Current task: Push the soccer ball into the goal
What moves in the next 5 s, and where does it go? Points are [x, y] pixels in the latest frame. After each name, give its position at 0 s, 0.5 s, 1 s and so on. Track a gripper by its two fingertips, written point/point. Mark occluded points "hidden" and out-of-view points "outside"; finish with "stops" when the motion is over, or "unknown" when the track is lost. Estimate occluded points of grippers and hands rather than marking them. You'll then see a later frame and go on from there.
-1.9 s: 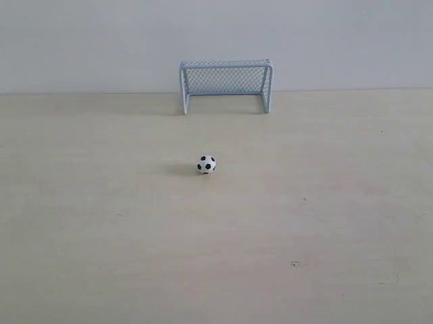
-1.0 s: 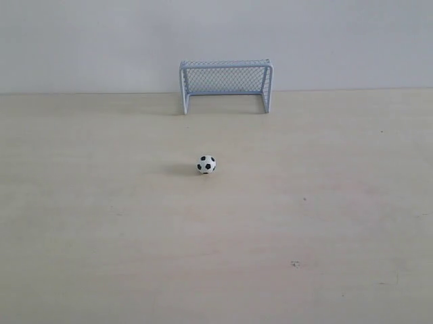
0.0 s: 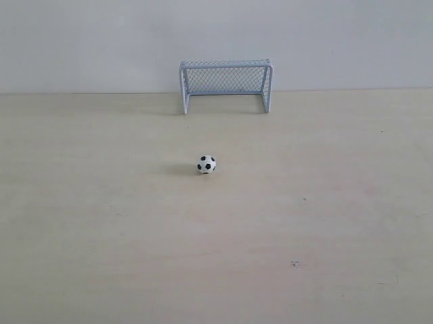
robot's right gripper: outside outside outside outside outside outside outside outside [430, 21]/[430, 21] [399, 27]/[399, 27] [317, 49]/[317, 49]

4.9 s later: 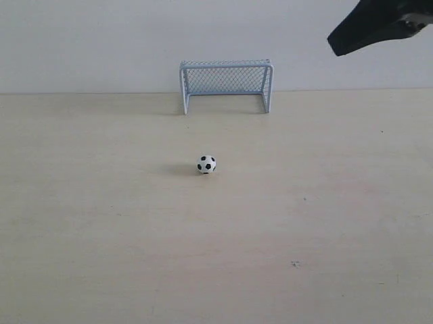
robot's right gripper: [332, 44]/[332, 44] [255, 72]/[255, 72] [232, 91]/[232, 91] [215, 121]/[215, 121] [205, 128]/[205, 128] [200, 126]/[200, 126] [195, 152]/[195, 152] [198, 168]/[198, 168] [199, 171]/[199, 171] [204, 177]/[204, 177] [203, 181]/[203, 181]

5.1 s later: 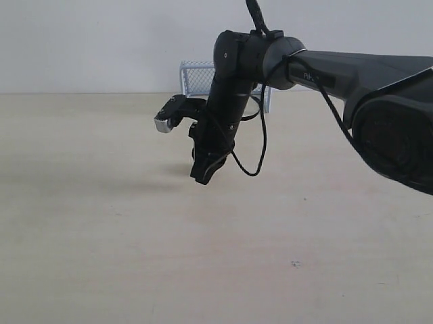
small black-and-white soccer ball: hidden hidden [244, 103] [260, 137] [277, 175] [292, 225] [300, 261] hidden hidden hidden hidden
robot's right gripper: [201, 182]/[201, 182] [209, 160]/[209, 160] [205, 142]/[205, 142] [226, 146]/[226, 146] [250, 109]/[250, 109] [258, 87]/[258, 87] [263, 70]/[263, 70] [304, 64]/[304, 64] [315, 52]/[315, 52] [332, 72]/[332, 72] [359, 81]/[359, 81]

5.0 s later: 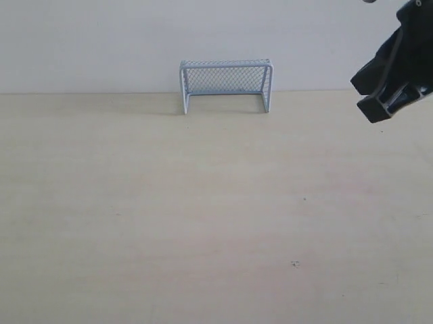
robot's right gripper: [360, 83]/[360, 83] [377, 98]/[377, 98] [383, 88]/[383, 88] outside outside outside outside outside outside outside outside

